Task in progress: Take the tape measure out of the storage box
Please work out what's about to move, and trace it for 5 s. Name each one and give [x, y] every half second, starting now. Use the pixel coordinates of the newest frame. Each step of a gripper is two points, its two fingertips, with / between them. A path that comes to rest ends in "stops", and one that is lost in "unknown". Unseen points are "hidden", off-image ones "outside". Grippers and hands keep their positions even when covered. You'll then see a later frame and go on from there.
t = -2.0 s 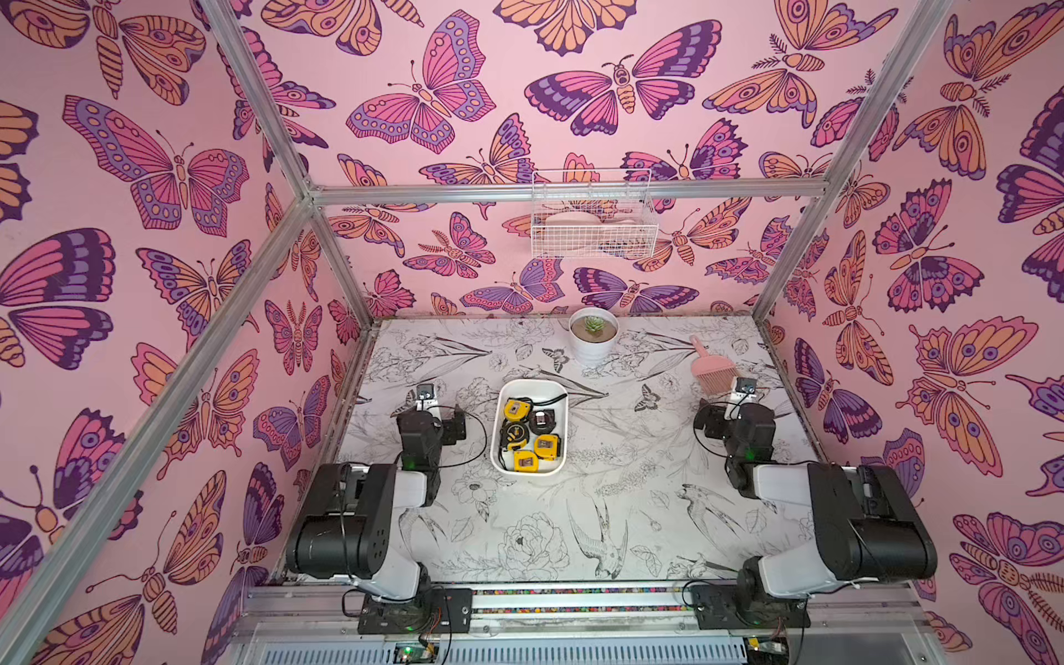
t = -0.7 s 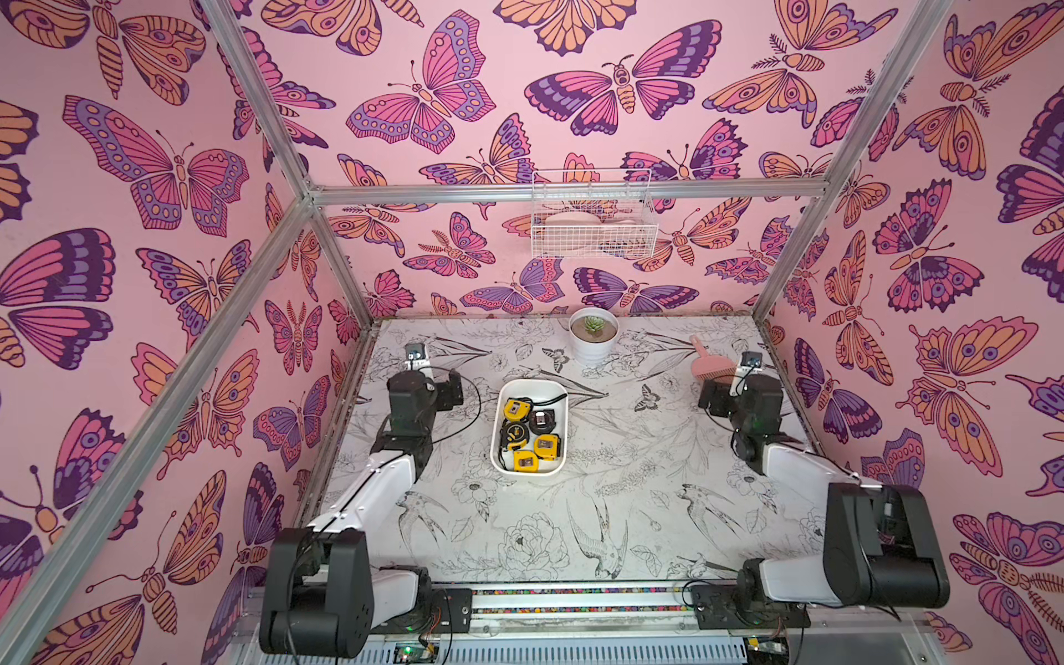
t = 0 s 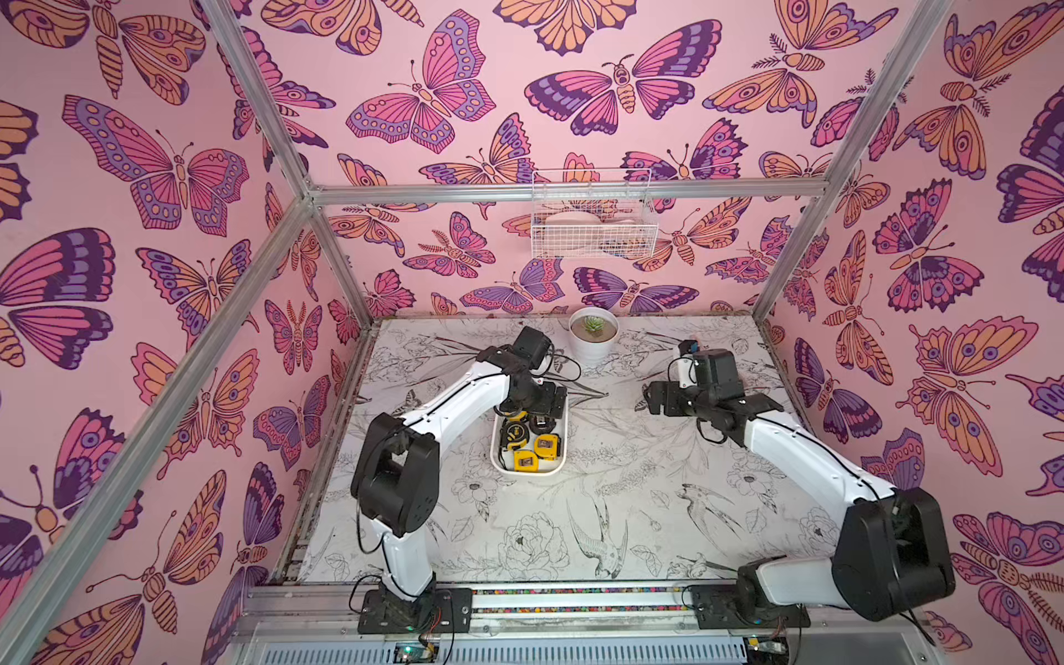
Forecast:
black tape measure: [544, 421] [544, 421] [544, 421] [544, 421] [544, 421] [544, 421] [548, 414] [563, 406] [567, 404] [568, 405] [595, 410]
robot's left gripper: [524, 407]/[562, 411] [530, 420]/[563, 419] [530, 421]/[562, 422] [532, 422]/[557, 422] [530, 423]/[556, 426] [530, 423]/[556, 427] [533, 412]/[560, 414] [553, 405]/[580, 399] [561, 406]/[588, 399] [557, 403]/[586, 394] [542, 379]/[582, 371]
robot's right gripper: [645, 393]/[683, 393] [646, 411]/[683, 413] [646, 411]/[683, 412] [646, 415]/[683, 417] [645, 416]/[682, 418] [642, 416]/[679, 418] [619, 429]/[649, 427] [568, 430]/[593, 422] [563, 401]/[581, 398] [568, 397]/[577, 396] [603, 398]/[612, 400]

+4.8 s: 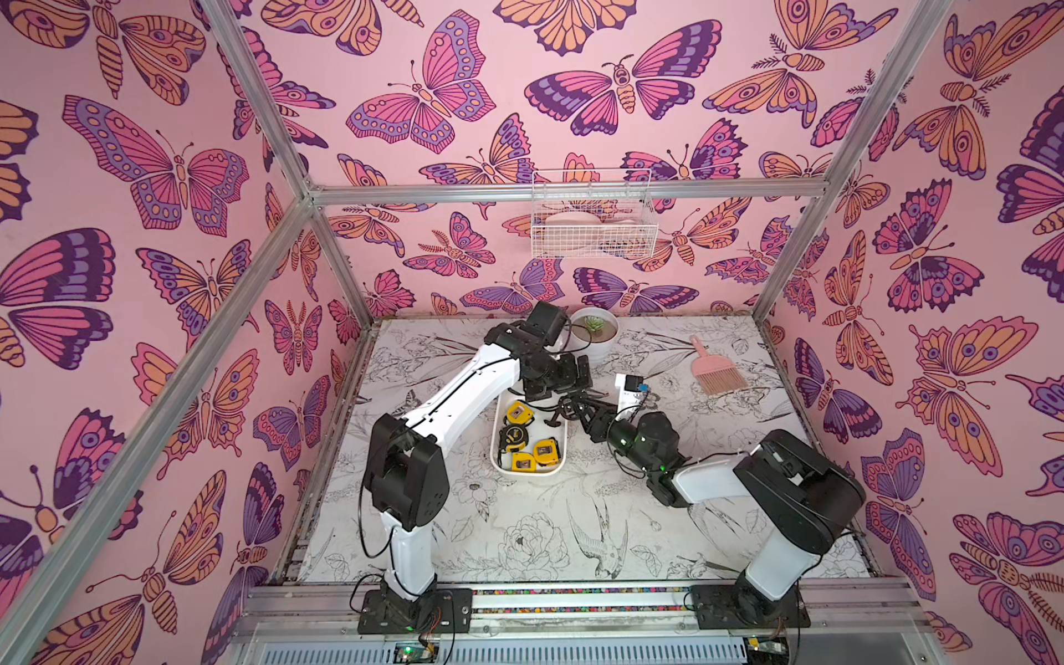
black tape measure: [570, 406] [632, 417] [666, 424] [651, 424] stops
round yellow tape measure: [519, 414] [519, 414] [519, 414] [519, 414] [519, 414] [519, 414] [522, 415] [525, 417] [527, 417] [531, 417] [542, 415]
robot's left gripper: [551, 395]/[591, 385] [525, 372]/[567, 373] [514, 395]/[553, 404] [502, 403]/[541, 413] [503, 409]/[541, 420] [506, 415]/[543, 426] [517, 412]/[544, 420] [520, 416]/[543, 423] [513, 414]/[546, 426] [521, 416]/[543, 424] [532, 410]/[556, 411]
robot's right gripper: [574, 400]/[582, 399] [665, 387]/[674, 391] [665, 431]/[675, 437] [652, 415]/[660, 421] [654, 418]/[677, 431] [666, 402]/[697, 415] [671, 402]/[702, 415] [671, 404]/[702, 417] [672, 404]/[703, 417] [671, 405]/[702, 417] [612, 443]/[637, 439]

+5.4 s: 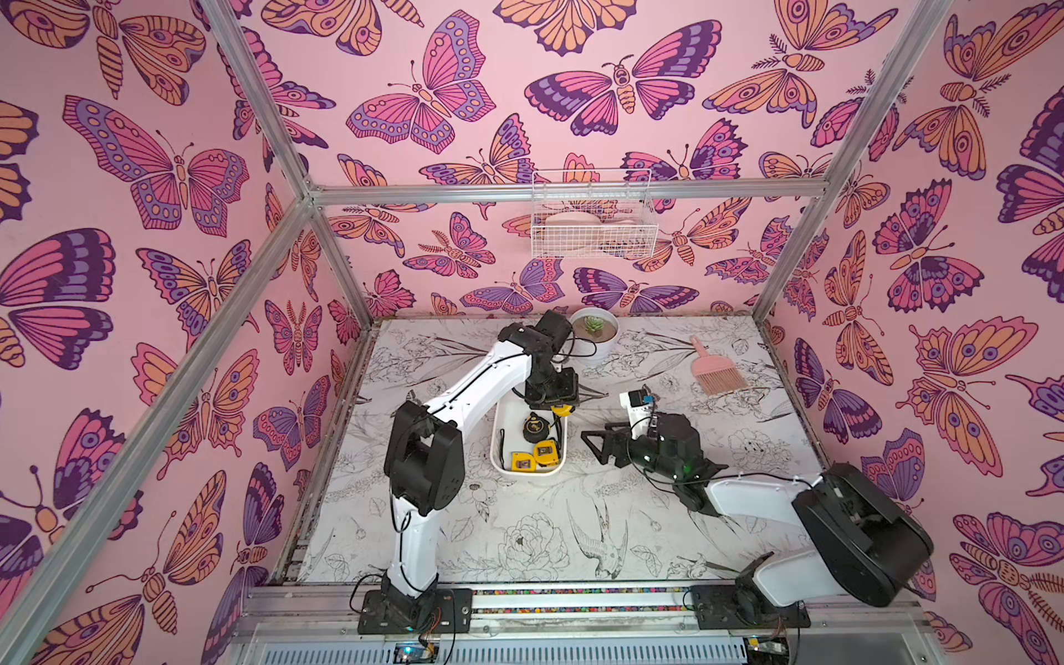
black tape measure with yellow markings: [535, 427] [537, 426] [539, 426] [541, 426] [541, 426] [539, 426] [540, 426] [541, 426] [542, 421] [544, 410] [548, 405]
round yellow tape measure: [562, 406] [558, 400] [551, 398] [530, 407] [519, 425] [517, 439] stops
robot's left gripper: [553, 408]/[578, 404] [560, 412]/[585, 407] [539, 394]/[565, 393] [514, 406]/[541, 407] [516, 415]/[545, 413] [516, 416]/[546, 412] [527, 421]/[558, 423] [530, 427]/[561, 430] [531, 428]/[557, 430] [533, 408]/[560, 405] [537, 408]/[564, 402]
robot's right gripper: [582, 435]/[605, 427] [557, 416]/[575, 410] [554, 413]/[574, 406] [554, 423]/[575, 415] [532, 431]/[546, 423] [533, 430]/[548, 423] [548, 433]/[568, 424] [561, 430]/[583, 420] [561, 434]/[582, 424] [558, 440]/[580, 433] [545, 416]/[562, 416]

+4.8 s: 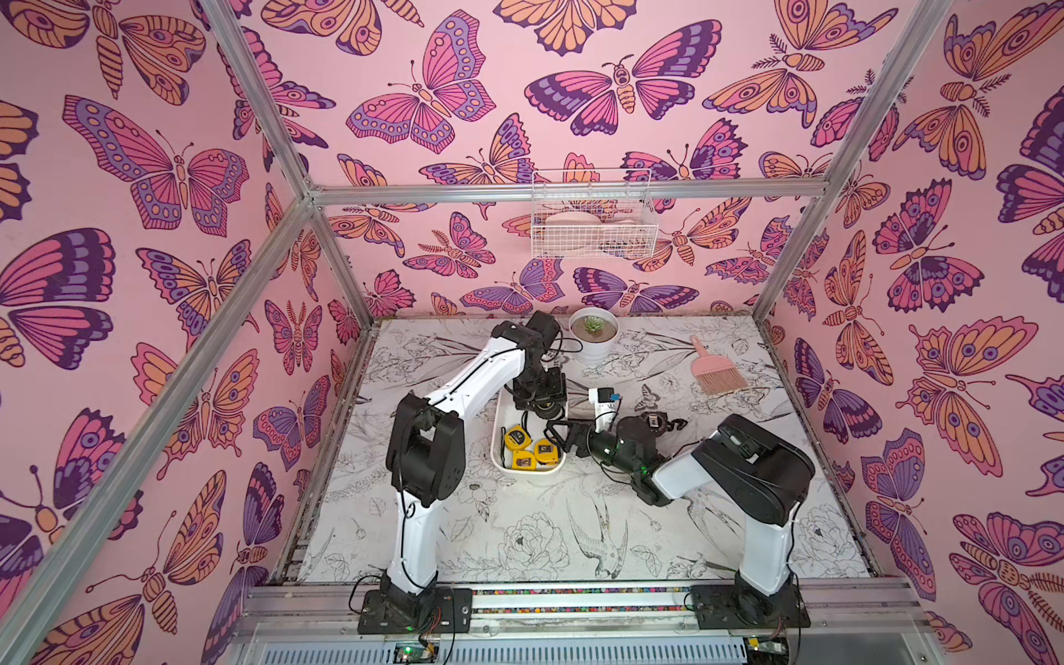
black tape measure with yellow markings: [547, 406] [550, 404] [552, 400] [568, 400] [613, 404] [632, 443] [640, 456] stops
robot's left gripper: [537, 409]/[564, 404] [539, 408]/[567, 402] [540, 402]/[568, 396] [537, 402]/[578, 395] [514, 388]/[556, 388] [505, 417]/[545, 421] [500, 430]/[540, 436] [498, 439]/[539, 434] [501, 443]/[535, 426] [508, 440]/[531, 426] [511, 436]/[532, 423]
robot's right gripper: [548, 424]/[566, 422] [542, 402]/[555, 403] [549, 400]/[554, 402] [561, 402]/[567, 405] [617, 403]/[624, 407] [631, 457]/[641, 462] [633, 463]/[648, 471] [636, 460]/[666, 471] [625, 459]/[653, 464] stops

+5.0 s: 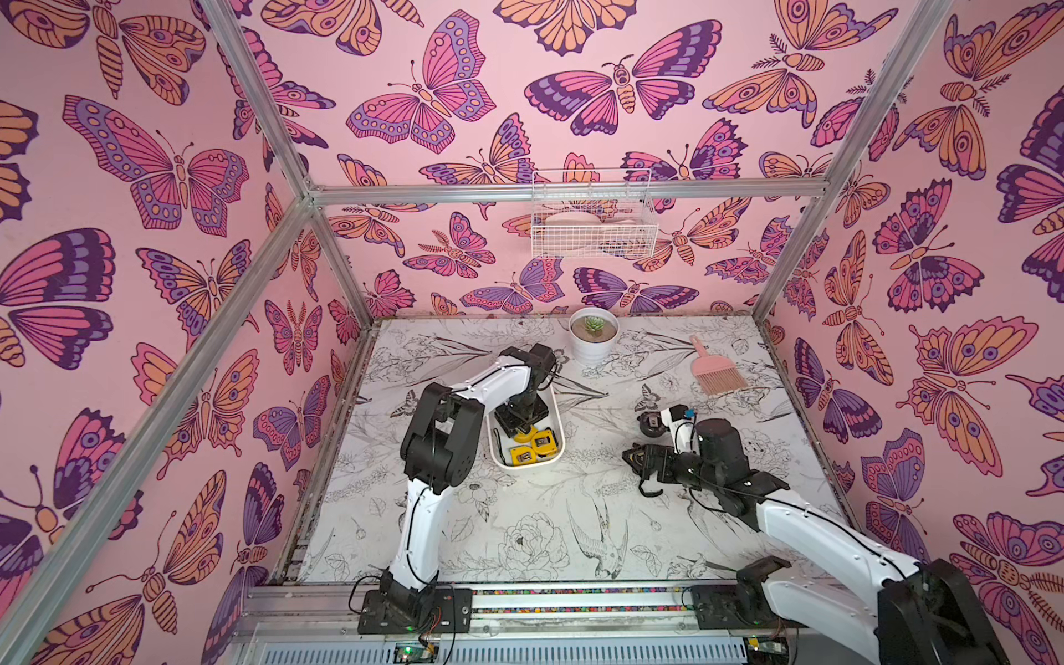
round yellow tape measure: [522, 432] [539, 404] [550, 402] [560, 404] [557, 404] [581, 411] [604, 411] [613, 415] stops
robot's left gripper: [511, 436]/[532, 424] [525, 408]/[548, 394] [540, 406]/[563, 391] [546, 406]/[570, 392] [544, 407]/[574, 390] [514, 381]/[554, 363] [525, 412]/[565, 412] [523, 430]/[562, 435] [521, 439]/[560, 447] [514, 448]/[545, 453] [504, 440]/[541, 441]
robot's right gripper: [624, 455]/[651, 457] [599, 429]/[618, 439] [553, 404]/[570, 409] [548, 399]/[562, 404] [550, 397]/[554, 399] [594, 407]/[599, 411] [608, 403]/[612, 408] [607, 407]/[617, 414] [609, 392]/[627, 402] stops

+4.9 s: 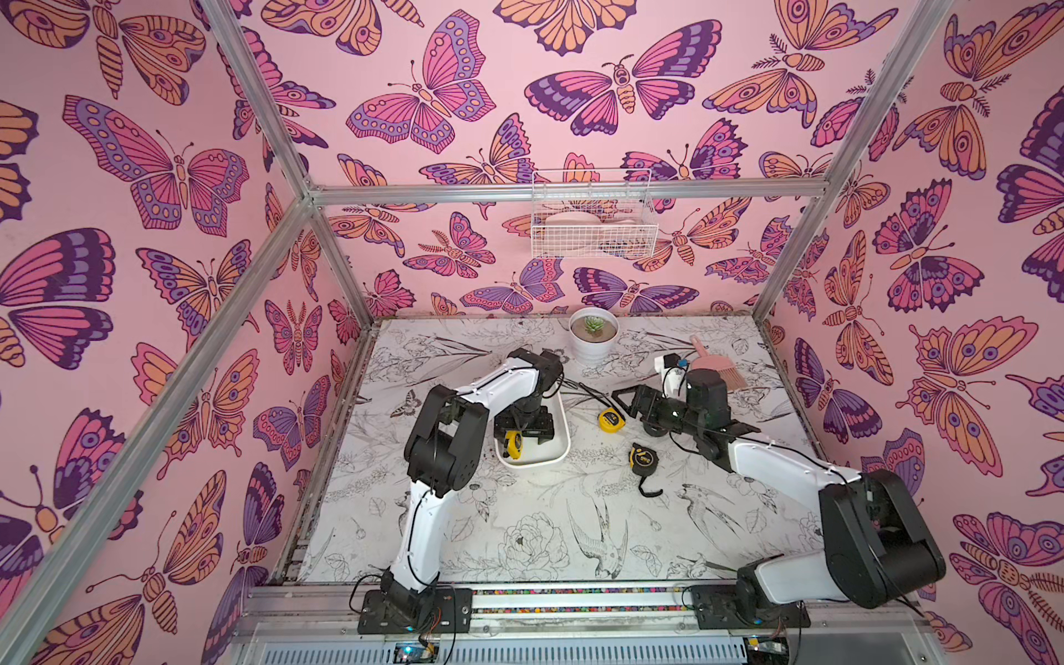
square yellow tape measure: [530, 429] [534, 425] [535, 423] [535, 420] [537, 416] [544, 410] [556, 399] [561, 398] [570, 401] [593, 428] [606, 469]
robot's left gripper: [504, 442]/[539, 443] [504, 427]/[543, 429] [511, 421]/[549, 427] [519, 423]/[552, 425] [528, 426]/[551, 426] [529, 402]/[552, 396] [546, 404]/[569, 394] [552, 406]/[576, 397] [547, 405]/[587, 391] [514, 382]/[557, 378] [511, 412]/[552, 417]
robot's right gripper: [613, 394]/[633, 402] [614, 397]/[634, 404] [614, 398]/[634, 405] [613, 398]/[633, 405] [612, 396]/[632, 403] [582, 422]/[599, 421] [556, 413]/[571, 412] [558, 401]/[564, 401] [558, 400]/[562, 401] [591, 430]/[596, 430] [606, 474]/[612, 476]

